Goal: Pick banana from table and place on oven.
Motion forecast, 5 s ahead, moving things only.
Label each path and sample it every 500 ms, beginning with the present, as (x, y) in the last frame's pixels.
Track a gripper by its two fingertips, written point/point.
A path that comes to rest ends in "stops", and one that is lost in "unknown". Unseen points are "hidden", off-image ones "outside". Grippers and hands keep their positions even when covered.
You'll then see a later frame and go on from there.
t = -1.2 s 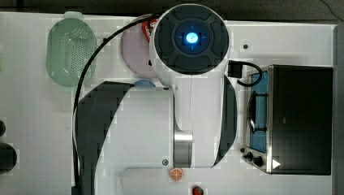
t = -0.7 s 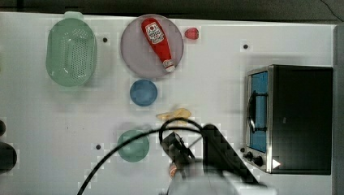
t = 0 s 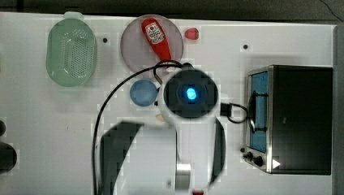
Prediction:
peeled yellow toy banana: (175, 116) (175, 116) (175, 116) hidden hidden hidden hidden hidden (291, 106) hidden hidden
gripper: (189, 125)/(168, 100) (183, 126)/(166, 107) (179, 121)/(165, 102) (173, 132)/(161, 116) (168, 116)/(163, 110) (170, 112)/(164, 105) (181, 101)/(175, 92) (229, 94)/(223, 81) (300, 129)/(295, 119) (321, 134)/(310, 122) (314, 122)/(290, 102)

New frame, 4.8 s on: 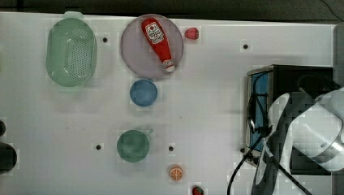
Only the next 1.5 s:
gripper: (311, 127)/(293, 109) (323, 131)/(294, 111) (294, 112)/(262, 81) (185, 109)/(159, 81)

